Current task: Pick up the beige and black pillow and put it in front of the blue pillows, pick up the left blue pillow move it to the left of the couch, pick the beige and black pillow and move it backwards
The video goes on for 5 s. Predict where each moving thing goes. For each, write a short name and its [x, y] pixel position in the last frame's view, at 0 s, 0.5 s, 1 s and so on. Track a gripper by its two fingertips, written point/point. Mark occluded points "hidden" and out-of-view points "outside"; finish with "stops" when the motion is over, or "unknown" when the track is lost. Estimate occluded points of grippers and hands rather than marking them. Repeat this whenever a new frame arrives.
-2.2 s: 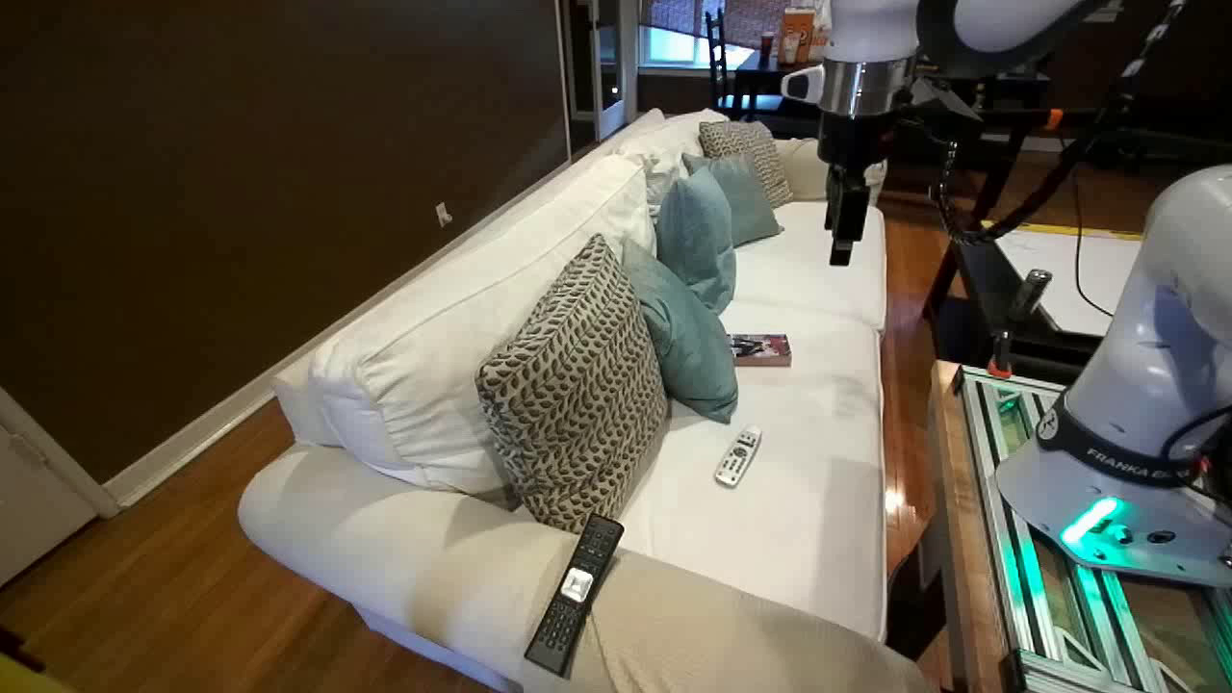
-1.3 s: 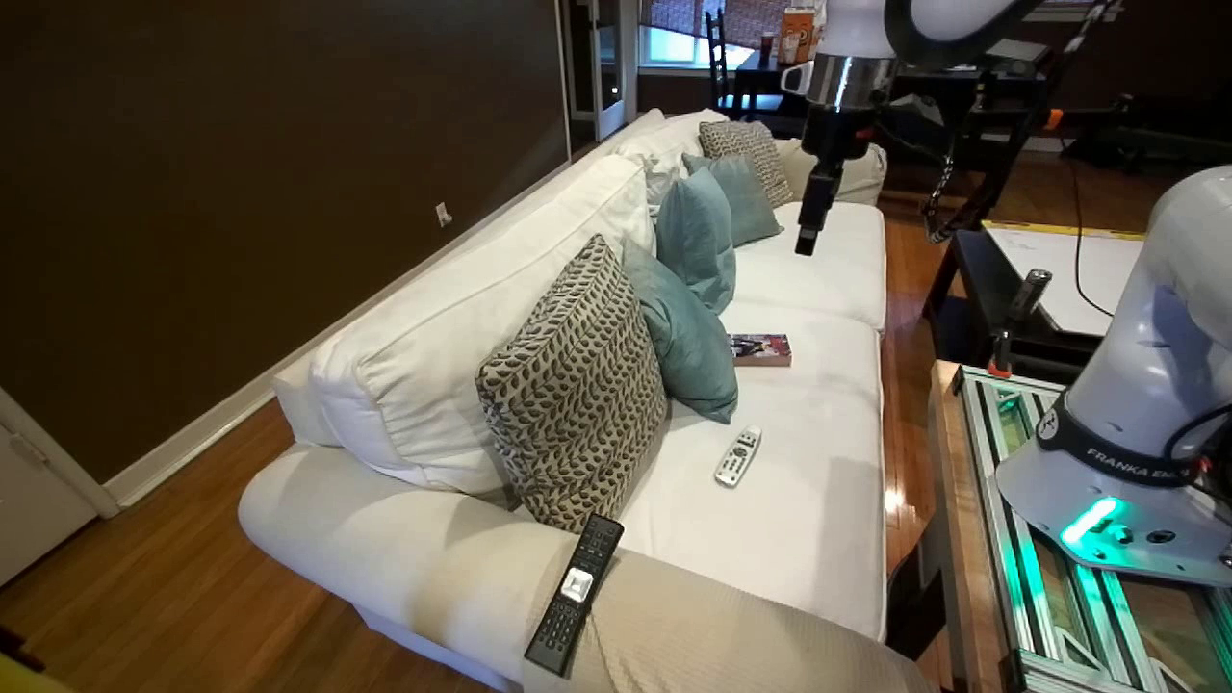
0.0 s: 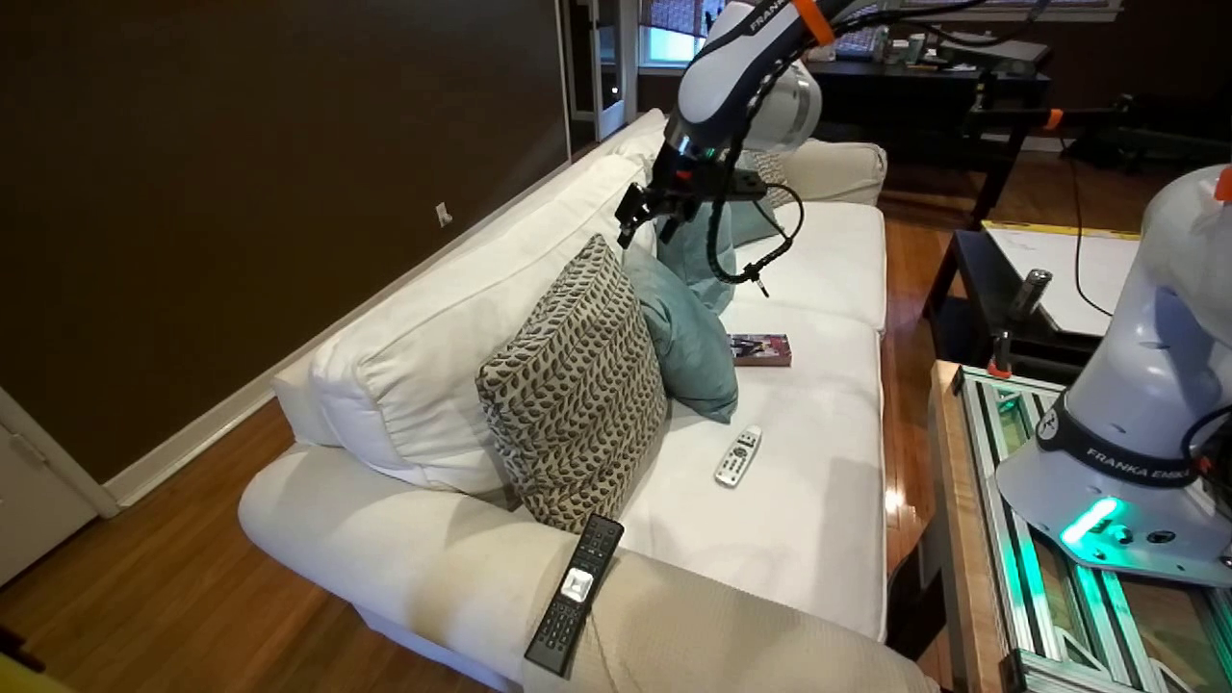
beige and black patterned pillow: [576, 393] [576, 393] [576, 393] [576, 394] [576, 395] [588, 393] [609, 390] [630, 387] [699, 376] [756, 338] [773, 298]
gripper: [663, 241]/[625, 246] [636, 268]/[596, 275] [612, 269]/[569, 273] [601, 285]/[561, 290] [585, 294]/[570, 297] [591, 298]/[590, 299] [633, 289]/[631, 289] [668, 276]/[666, 276] [704, 248]/[702, 248] [742, 203]/[740, 203] [776, 164]/[774, 163]

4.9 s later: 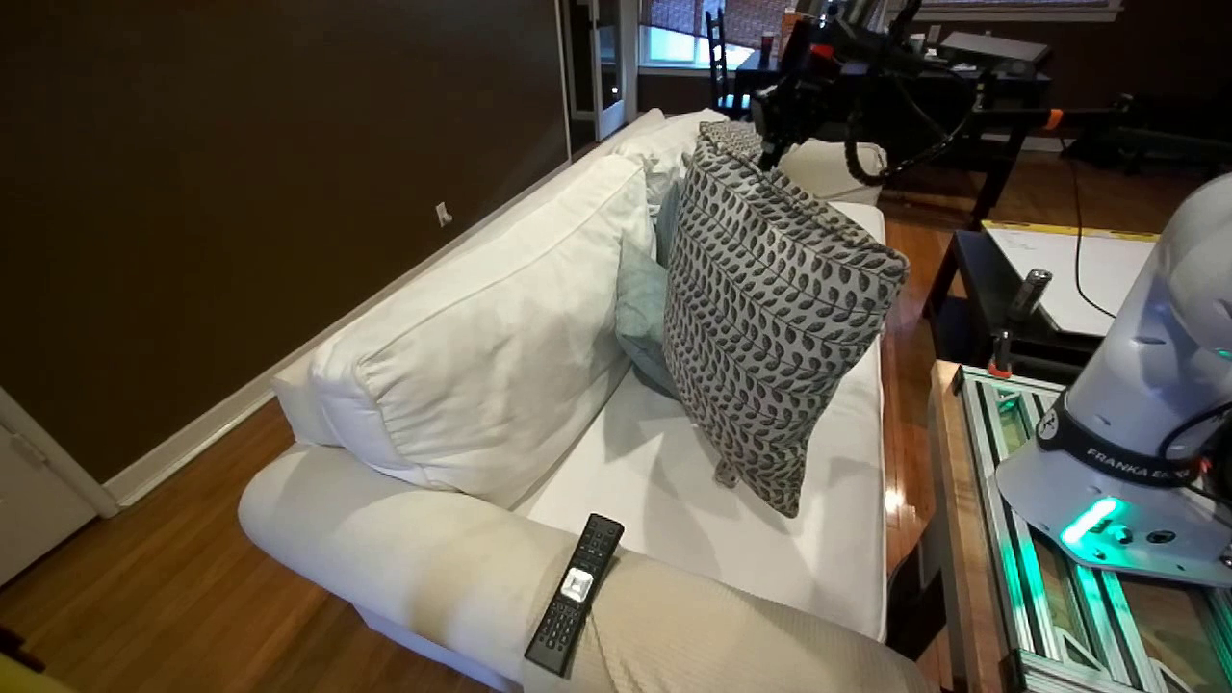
beige and black patterned pillow: [772, 306] [781, 277] [810, 268] [811, 285] [797, 277] [785, 291] [751, 302] [739, 300] stops
gripper: [767, 171]/[766, 170] [804, 148]/[802, 148] [843, 149]/[841, 149] [849, 158]/[848, 159] [823, 170]/[821, 170] [811, 181]/[809, 181] [792, 160]/[774, 163] [765, 160]/[725, 164] [719, 204]/[677, 203] [708, 222]/[668, 220] [700, 258]/[659, 256]

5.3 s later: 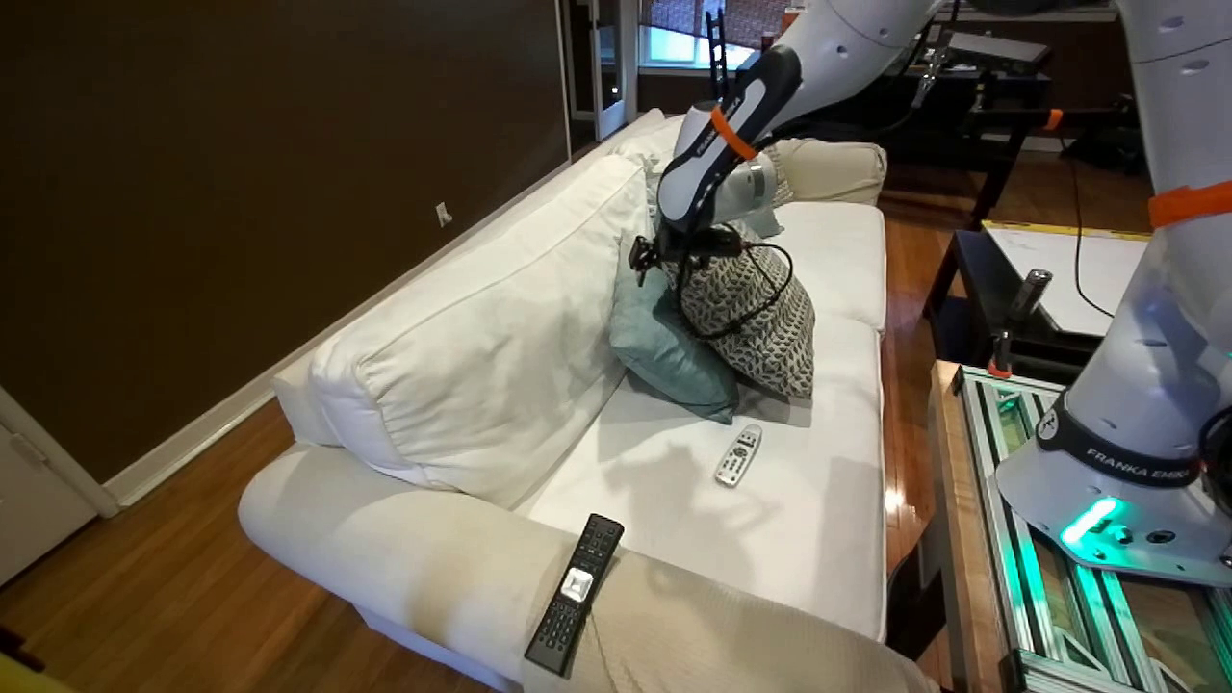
beige and black patterned pillow: [739, 300] [739, 300] [739, 300] [739, 301] [739, 302] [737, 307] [730, 313] [721, 320] [714, 324] stops
blue pillow: [668, 341] [668, 344] [670, 348] [670, 348] [670, 348] [659, 359] [633, 375] [606, 404] [582, 429] [570, 443] [570, 443]
gripper: [683, 284]/[642, 284] [664, 310]/[623, 314] [660, 325]/[621, 330] [651, 338]/[623, 341] [639, 338]/[633, 338] [631, 319]/[629, 319] [608, 312]/[606, 311] [582, 328]/[580, 327] [579, 328]/[559, 319] [631, 277]/[590, 263] [680, 273]/[640, 273]

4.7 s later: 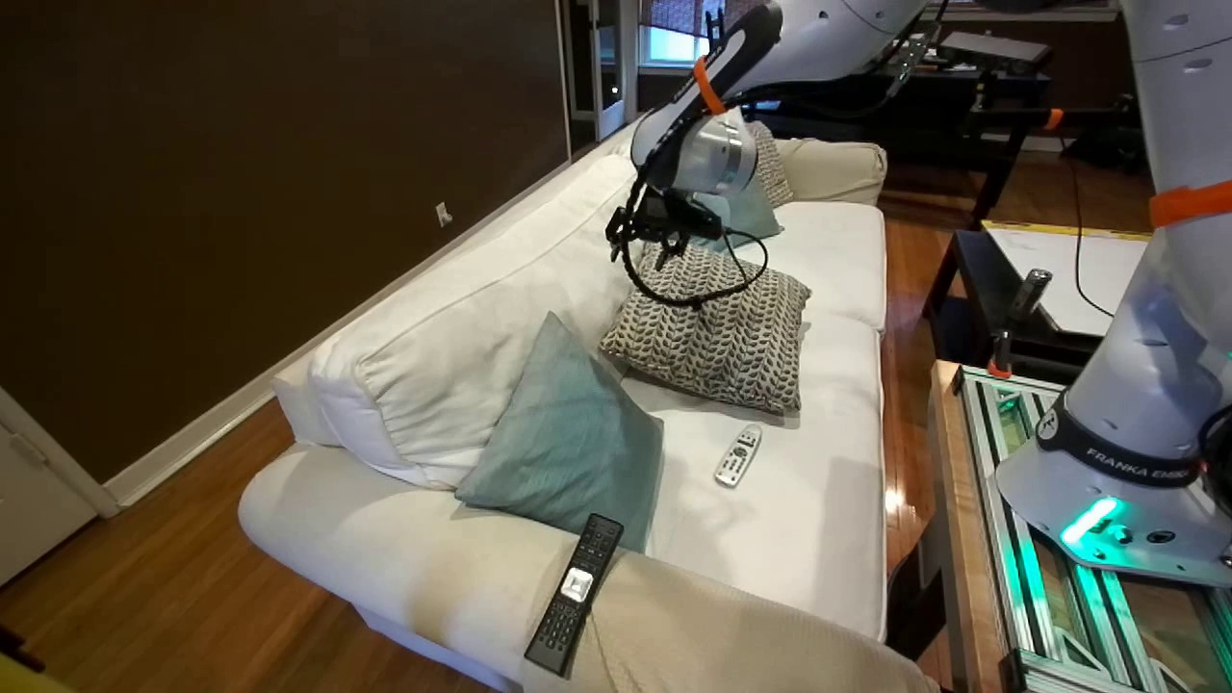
gripper: [656, 269]/[614, 261] [691, 281]/[654, 286] [705, 284]/[671, 296] [719, 293]/[685, 305] [719, 302]/[689, 311] [705, 311]/[694, 314] [706, 302]/[690, 306] [727, 279]/[693, 285] [746, 277]/[712, 283] [747, 290]/[713, 293] [735, 300]/[718, 301]

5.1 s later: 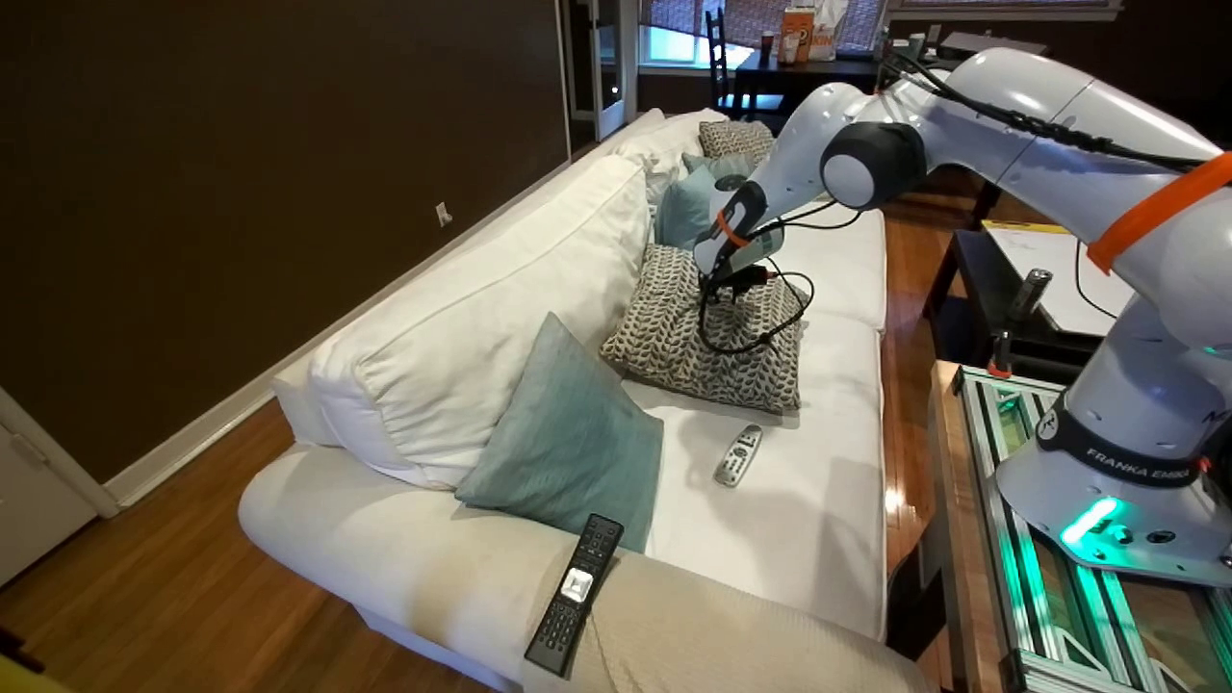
beige and black patterned pillow: [706, 329] [706, 329] [705, 329] [705, 328] [706, 329] [706, 319] [705, 306] [695, 273] [690, 254] [680, 271] [675, 287]
gripper: [734, 301]/[719, 302] [729, 304]/[726, 304] [720, 297]/[718, 297] [712, 277]/[710, 277] [710, 267]/[708, 268] [703, 253]/[701, 254] [699, 234]/[697, 235] [696, 199]/[694, 200] [691, 169]/[689, 169] [688, 196]/[685, 195] [679, 207]/[676, 206]

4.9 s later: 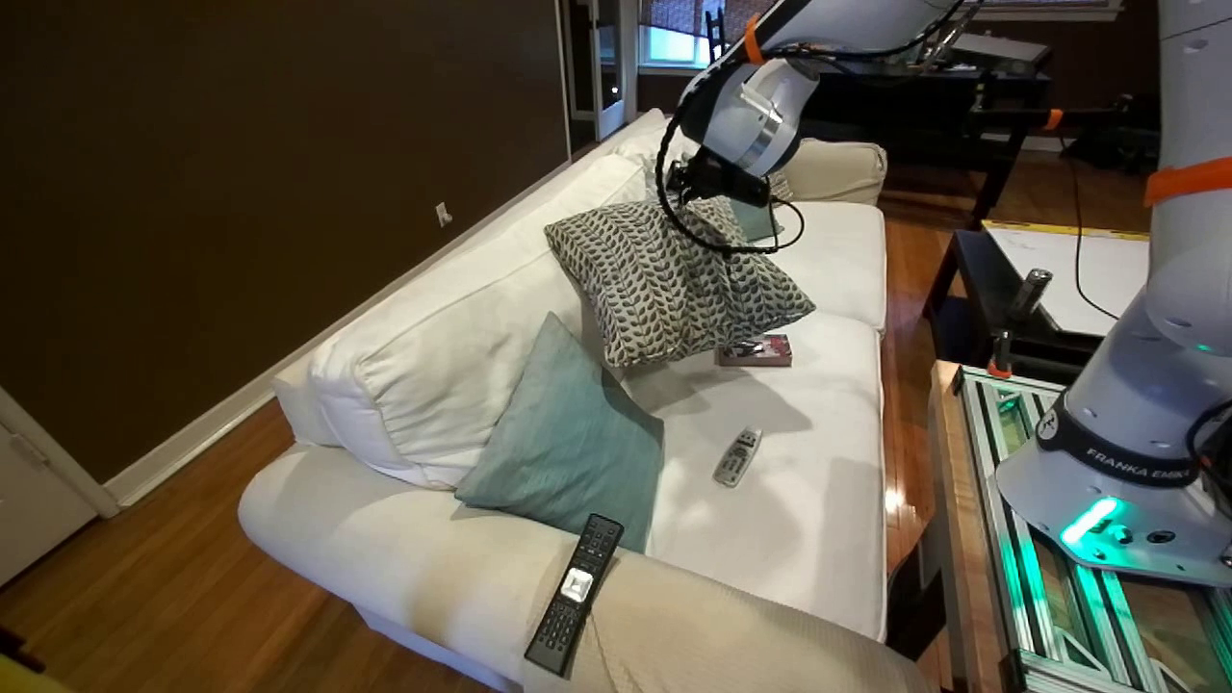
beige and black patterned pillow: [676, 279] [674, 309] [674, 327] stops
gripper: [680, 203]/[678, 202] [681, 220]/[675, 219] [678, 226]/[651, 219] [684, 230]/[649, 220] [692, 231]/[657, 217] [697, 240]/[663, 227] [691, 249]/[657, 238] [685, 259]/[652, 253] [674, 268]/[652, 264] [664, 270]/[659, 268] [660, 261]/[656, 260]

